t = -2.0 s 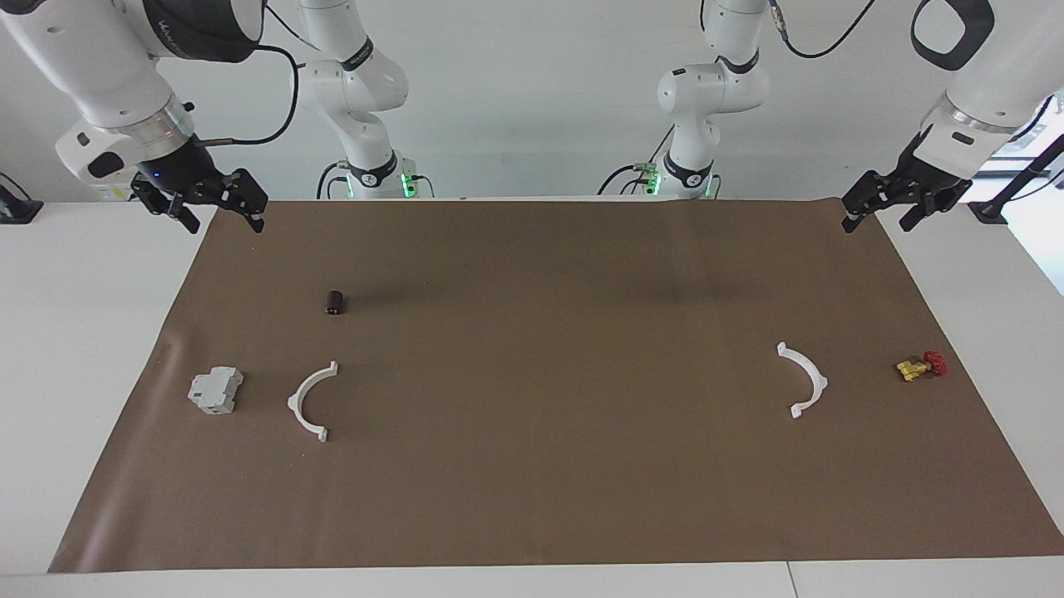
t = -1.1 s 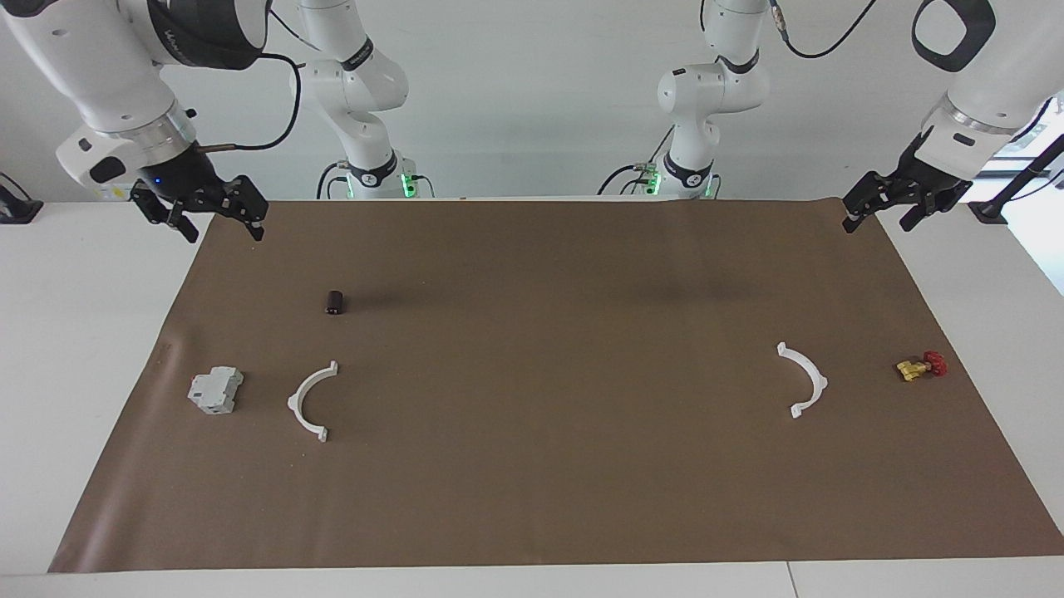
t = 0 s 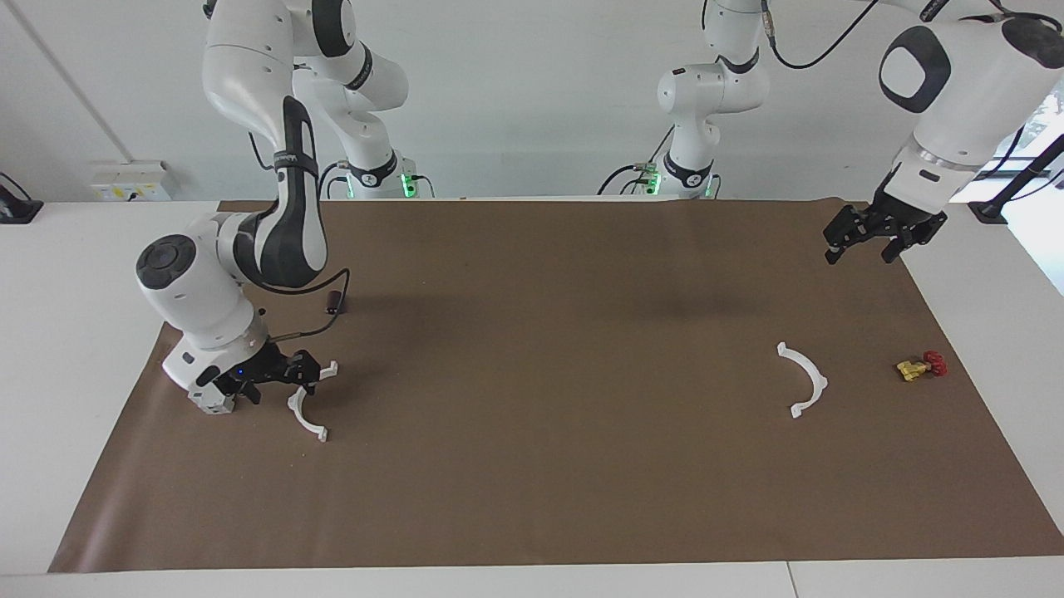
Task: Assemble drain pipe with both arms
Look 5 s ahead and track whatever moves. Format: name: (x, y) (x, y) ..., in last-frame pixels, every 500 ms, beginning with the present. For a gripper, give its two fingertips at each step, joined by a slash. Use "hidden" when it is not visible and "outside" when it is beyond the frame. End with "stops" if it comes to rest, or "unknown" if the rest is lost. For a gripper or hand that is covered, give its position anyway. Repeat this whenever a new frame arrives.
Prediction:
white half-ring pipe clamp: (311, 400) (311, 400) (311, 400) (311, 397) (330, 388) (427, 370) (532, 361) (552, 367) stops
white half-ring pipe clamp: (805, 379) (805, 379) (805, 379) (805, 379) (804, 380) (803, 382) (804, 380) (797, 372) (754, 364) (687, 366) (642, 372)
robot's left gripper: (834, 261)/(887, 259) (815, 317)/(864, 315) (811, 358)/(857, 355) (802, 379)/(847, 376) (813, 381)/(834, 381) (819, 382)/(829, 381) (819, 382)/(829, 381) (823, 367)/(833, 366) (773, 362)/(783, 361) (691, 359)/(701, 357) (637, 368)/(646, 365)
robot's right gripper: (259, 399)/(309, 392) (274, 408)/(313, 400) (278, 408)/(312, 401) (283, 408)/(305, 403) (294, 404)/(304, 401) (410, 373)/(422, 372) (528, 363)/(538, 363) (530, 374)/(540, 374) (529, 377)/(539, 376) (532, 380)/(544, 378) (491, 383)/(530, 380)

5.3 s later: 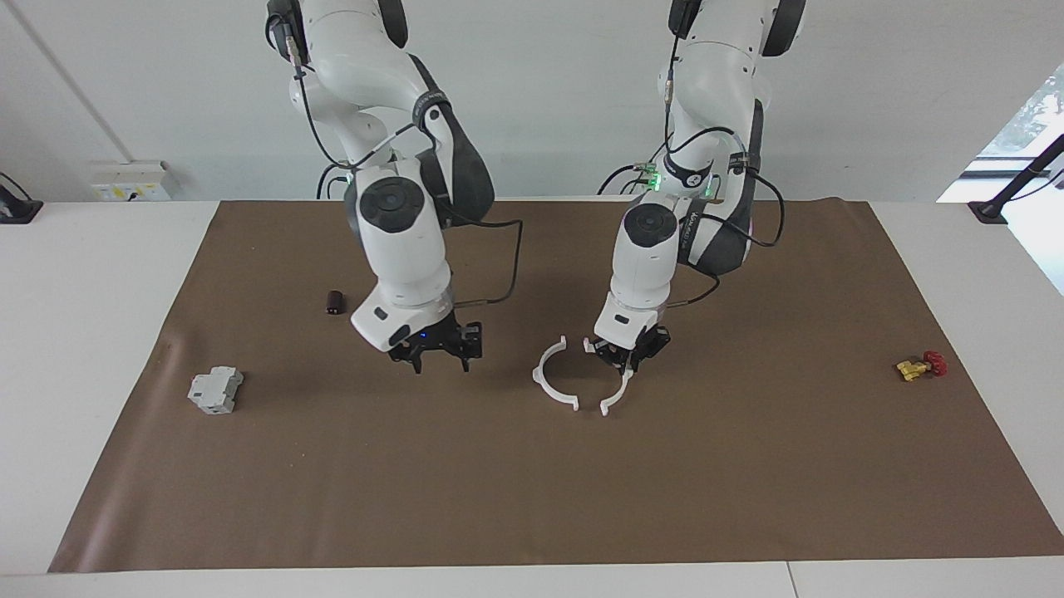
white half-ring pipe clamp: (612, 375) (600, 373) (591, 372) stops
robot's left gripper: (623, 372)/(633, 370) (609, 371)/(618, 370) (602, 369)/(611, 368) (602, 369)/(611, 368) (600, 369)/(610, 368) (596, 367)/(606, 365) (596, 367)/(606, 365) (581, 369)/(624, 361) (664, 361)/(710, 349) (761, 332)/(809, 324) (832, 281)/(883, 273)
robot's right gripper: (423, 369)/(466, 368) (304, 299)/(363, 301) (237, 227)/(297, 228) (243, 227)/(301, 228) (243, 234)/(300, 236) (239, 239)/(297, 240) (213, 243)/(272, 243) (213, 242)/(272, 242) (213, 236)/(274, 235) stops

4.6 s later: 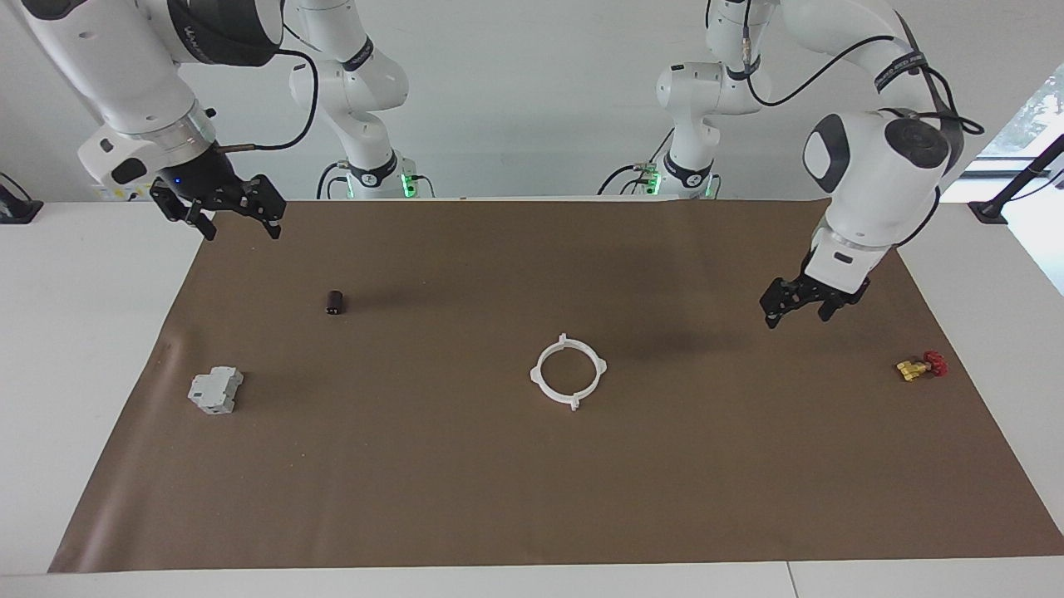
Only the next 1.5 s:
robot's left gripper: (774, 324)/(823, 317) (839, 275)/(890, 267) (857, 253)/(909, 245) (856, 247)/(908, 240)

